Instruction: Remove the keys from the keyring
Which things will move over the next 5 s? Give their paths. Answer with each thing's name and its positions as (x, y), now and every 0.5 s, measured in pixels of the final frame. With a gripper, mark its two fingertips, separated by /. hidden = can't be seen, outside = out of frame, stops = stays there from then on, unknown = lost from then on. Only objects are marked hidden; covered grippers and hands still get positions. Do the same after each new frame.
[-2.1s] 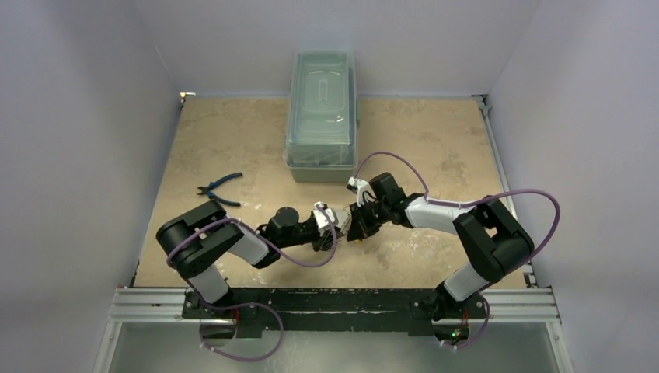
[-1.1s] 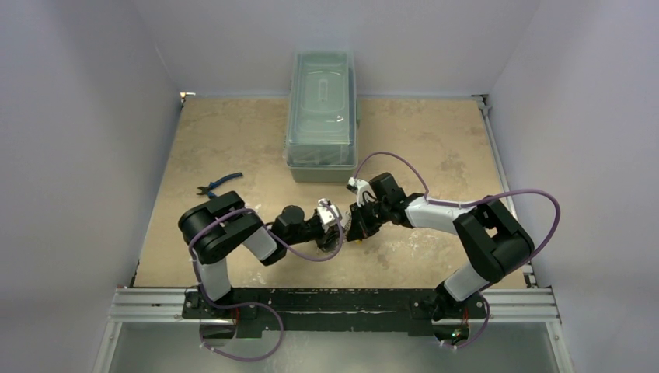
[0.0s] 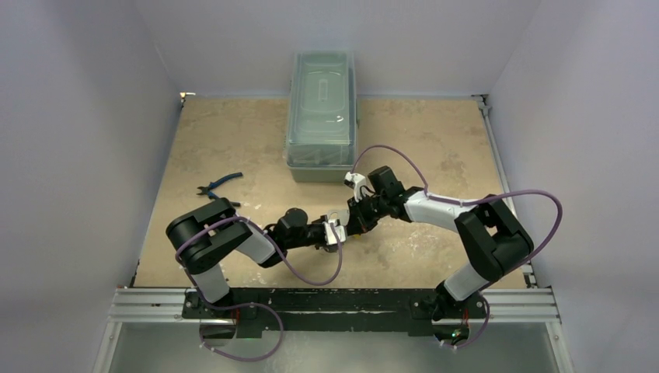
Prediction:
large metal keyring disc: (336, 228) (337, 228) (336, 227) (335, 225) (332, 223) (329, 221) (324, 220) (325, 221) (328, 221) stops
small orange-headed key: (356, 233) (359, 235) (359, 234) (356, 227) (353, 224) (348, 221) (342, 219) (345, 221) (348, 223) stops
robot's left gripper: (344, 230)/(344, 230) (344, 230)/(344, 230) (345, 228)/(345, 228) (346, 227)/(346, 227) (340, 223)/(340, 224) (328, 216)/(331, 220) (322, 222)/(325, 225) (334, 218)/(335, 221) (336, 221)/(338, 224) (340, 218)/(342, 223) (342, 218)/(344, 224)
robot's right gripper: (347, 232)/(347, 232) (350, 236)/(350, 236) (349, 232)/(349, 232) (348, 226)/(348, 226) (350, 225)/(350, 224) (341, 218)/(341, 217) (337, 219)/(337, 219) (341, 221)/(341, 221) stops

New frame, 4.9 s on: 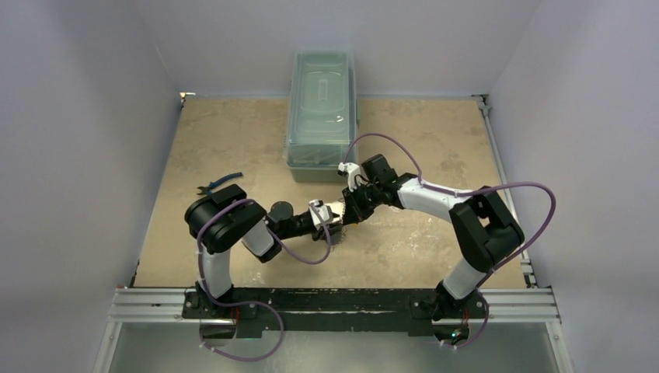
robot's left gripper: (341, 218)/(343, 224) (344, 217)/(346, 223) (346, 217)/(347, 222) (347, 220)/(348, 222) (347, 219)/(347, 219) (344, 214)/(344, 214) stops

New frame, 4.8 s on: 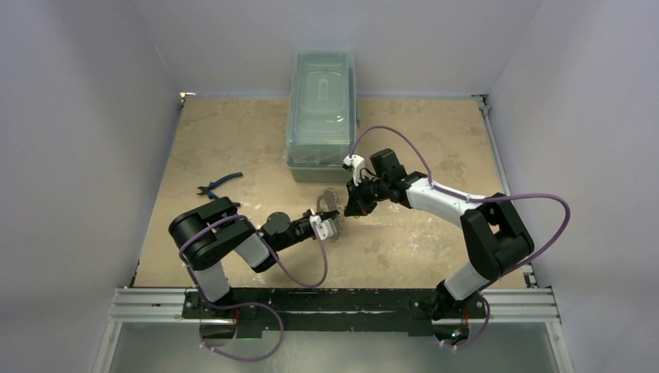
robot's left gripper: (339, 213)/(339, 213) (340, 213)/(340, 213) (340, 212)/(340, 212) (340, 209)/(340, 209) (341, 204)/(341, 204) (340, 201)/(340, 201) (336, 198)/(336, 198) (333, 199)/(333, 199) (332, 209)/(332, 209) stops

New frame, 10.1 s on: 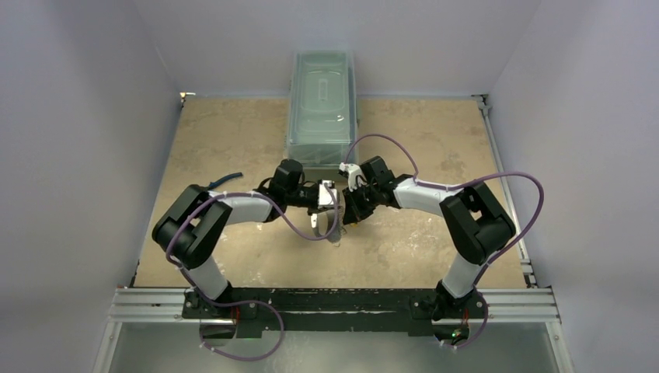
robot's left gripper: (340, 203)/(340, 207) (341, 214)/(340, 218) (344, 211)/(343, 215) (344, 212)/(344, 216) (345, 210)/(344, 214) (348, 214)/(347, 216) (343, 213)/(343, 213) (341, 206)/(341, 206) (339, 208)/(339, 208) (336, 209)/(337, 213) (345, 201)/(344, 208)

